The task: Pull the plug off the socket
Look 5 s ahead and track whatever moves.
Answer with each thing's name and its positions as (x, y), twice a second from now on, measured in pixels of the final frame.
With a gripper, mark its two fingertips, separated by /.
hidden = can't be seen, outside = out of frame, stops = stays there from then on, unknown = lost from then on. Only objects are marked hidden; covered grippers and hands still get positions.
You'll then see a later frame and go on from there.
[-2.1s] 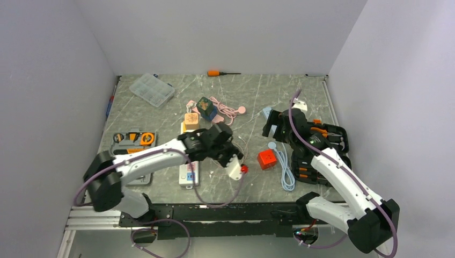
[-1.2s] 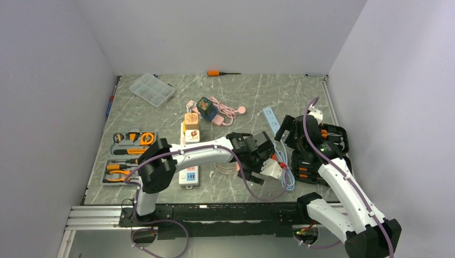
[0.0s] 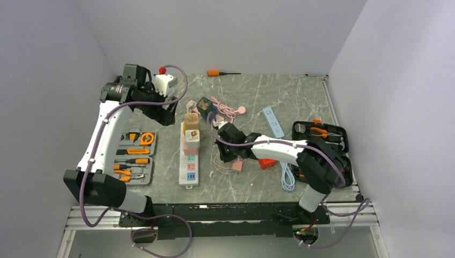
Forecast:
green and blue cube plug: (207, 108) (207, 108) (207, 108) (207, 108) (207, 108) (207, 109) (207, 110) (207, 110) (205, 111) (205, 112) (207, 119)
pink power strip: (206, 113) (206, 113) (206, 113) (206, 113) (206, 113) (206, 113) (206, 113) (206, 113) (205, 114) (204, 116) (207, 123)
white power strip with cube adapters: (190, 152) (190, 152) (190, 152) (190, 152) (190, 152) (190, 152) (189, 152) (185, 155) (174, 157) stops
pink charger with coiled cable: (230, 157) (234, 157) (255, 159) stops
red cube socket: (267, 160) hidden (280, 163) stops
robot's left gripper: (158, 111)/(174, 122) (158, 112)/(175, 122) (158, 112)/(175, 123) (158, 114)/(175, 125) (163, 112)/(179, 122) (185, 105)/(199, 115) (190, 107)/(203, 118) (185, 109)/(198, 122) (177, 114)/(190, 127) (174, 111)/(189, 123) (176, 109)/(190, 120)
robot's right gripper: (222, 158)/(222, 158) (242, 163)/(242, 163) (271, 156)/(272, 157) (234, 137)/(251, 136) (222, 107)/(241, 104) (218, 108)/(236, 104) (229, 115)/(247, 112) (231, 116)/(249, 114) (222, 107)/(238, 105) (229, 113)/(235, 112) (237, 138)/(240, 138)

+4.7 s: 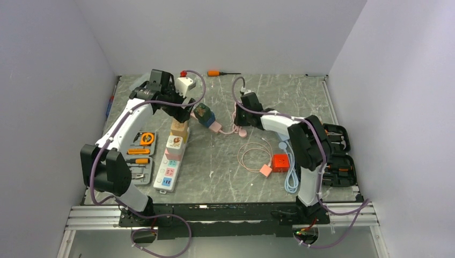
green and blue cube plug: (205, 115) (209, 122) (209, 123) (209, 123) (211, 124) (213, 130) (215, 134) (213, 137) (211, 141) (215, 145) (217, 147)
pink power strip: (204, 119) (209, 126) (209, 126) (209, 126) (211, 127) (213, 124) (215, 124) (214, 126) (214, 129) (219, 130) (220, 130)
robot's left gripper: (174, 107)/(189, 118) (179, 105)/(193, 116) (190, 106)/(199, 114) (193, 116)/(199, 123) (197, 121)/(197, 121) (201, 115)/(202, 116) (203, 115)/(204, 117) (203, 117)/(204, 119) (205, 118)/(205, 120) (207, 111)/(210, 125) (211, 116)/(211, 128)
robot's right gripper: (235, 123)/(238, 123) (237, 143)/(248, 142) (241, 121)/(252, 122) (241, 117)/(251, 119) (236, 114)/(244, 116) (225, 109)/(234, 112) (212, 117)/(218, 116) (206, 122)/(210, 119) (205, 127)/(206, 126) (210, 131)/(212, 129) (210, 132)/(211, 129)

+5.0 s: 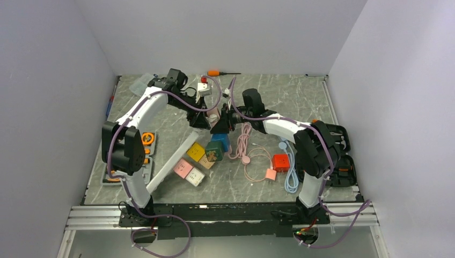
green and blue cube plug: (217, 147) (217, 147) (217, 148) (217, 147) (218, 146) (219, 146) (218, 145) (226, 130) (228, 128) (228, 133) (227, 137)
pink power strip: (220, 130) (220, 130) (220, 130) (220, 130) (220, 130) (220, 129) (220, 129) (231, 118) (237, 117) (239, 121) (241, 124)
white power strip with cube adapters: (181, 161) (181, 162) (181, 162) (181, 162) (181, 161) (181, 161) (181, 160) (183, 168) (180, 161) (178, 152) (178, 149)
robot's left gripper: (211, 117)/(211, 128) (211, 123)/(209, 131) (210, 123)/(209, 129) (209, 125)/(208, 127) (209, 125)/(208, 127) (209, 124)/(209, 127) (209, 124)/(208, 126) (212, 138)/(211, 140) (205, 124)/(204, 125) (196, 109)/(197, 110) (187, 105)/(198, 114)
robot's right gripper: (210, 132)/(211, 129) (210, 132)/(211, 129) (210, 131)/(211, 127) (210, 131)/(211, 128) (210, 130)/(211, 128) (211, 130)/(212, 127) (211, 129)/(212, 127) (227, 112)/(229, 111) (227, 117)/(230, 115) (231, 116)/(234, 114) (234, 120)/(238, 118)

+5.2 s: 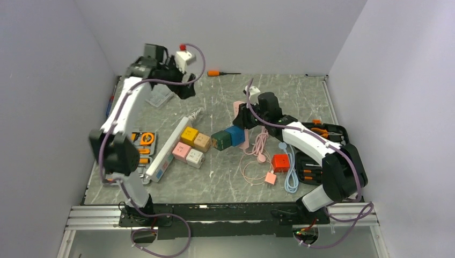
green and blue cube plug: (227, 138) (225, 140) (222, 142) (221, 142) (221, 142) (222, 142) (222, 140) (220, 140) (218, 138) (221, 135) (227, 132)
robot's left gripper: (184, 81)/(196, 94) (205, 109)/(213, 131) (218, 124)/(227, 142) (221, 133)/(231, 150) (223, 135)/(232, 150) (226, 135)/(233, 146) (226, 132)/(232, 143) (223, 130)/(229, 141) (220, 130)/(227, 141) (219, 129)/(225, 141) (221, 139)/(225, 160)
robot's right gripper: (233, 122)/(237, 121) (227, 122)/(232, 119) (227, 122)/(233, 119) (225, 123)/(231, 120) (226, 124)/(231, 120) (229, 123)/(234, 120) (230, 120)/(235, 117) (226, 118)/(231, 115) (225, 118)/(229, 114) (225, 117)/(230, 113) (238, 112)/(244, 109)

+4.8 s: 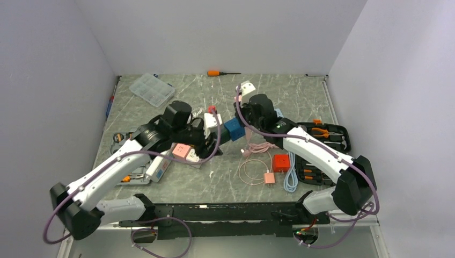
green and blue cube plug: (227, 132) (226, 132) (223, 134) (222, 132) (222, 131) (221, 133) (220, 133) (219, 133) (217, 132) stops
pink power strip: (246, 123) (244, 123) (239, 122) (239, 119) (239, 118) (238, 119) (238, 120) (239, 121) (238, 119) stops
robot's left gripper: (220, 142)/(223, 152) (223, 133)/(231, 150) (223, 125)/(234, 142) (224, 125)/(234, 142) (225, 124)/(236, 142) (228, 124)/(235, 136) (228, 125)/(236, 137) (229, 125)/(236, 138) (225, 122)/(233, 134) stops
robot's right gripper: (237, 114)/(242, 111) (232, 117)/(238, 114) (231, 116)/(236, 113) (229, 114)/(235, 111) (229, 114)/(235, 111) (229, 115)/(235, 112) (225, 116)/(240, 109) (225, 114)/(235, 111) (228, 112)/(232, 111) (227, 112)/(233, 110) (224, 109)/(229, 106)

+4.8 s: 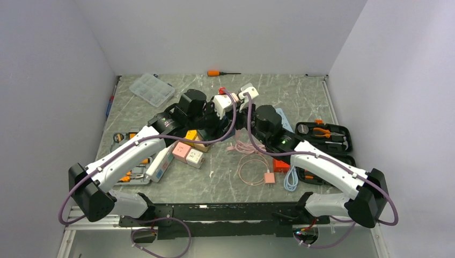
pink power strip: (236, 117) (236, 119) (234, 119) (232, 113) (234, 108) (234, 106) (235, 105) (236, 103) (237, 104) (244, 104) (262, 103)
robot's left gripper: (225, 120)/(232, 132) (224, 124)/(231, 136) (221, 123)/(229, 135) (220, 112)/(229, 123) (224, 115)/(233, 125) (224, 114)/(233, 123) (225, 114)/(233, 123) (227, 111)/(235, 121) (226, 112)/(234, 122) (223, 117)/(229, 129) (221, 119)/(227, 131)
robot's right gripper: (226, 110)/(231, 107) (222, 113)/(241, 102) (234, 123)/(252, 110) (236, 147)/(252, 134) (227, 133)/(243, 119) (229, 125)/(234, 121) (232, 123)/(237, 119) (236, 120)/(241, 115) (235, 120)/(240, 116) (255, 114)/(261, 112) (262, 125)/(268, 124)

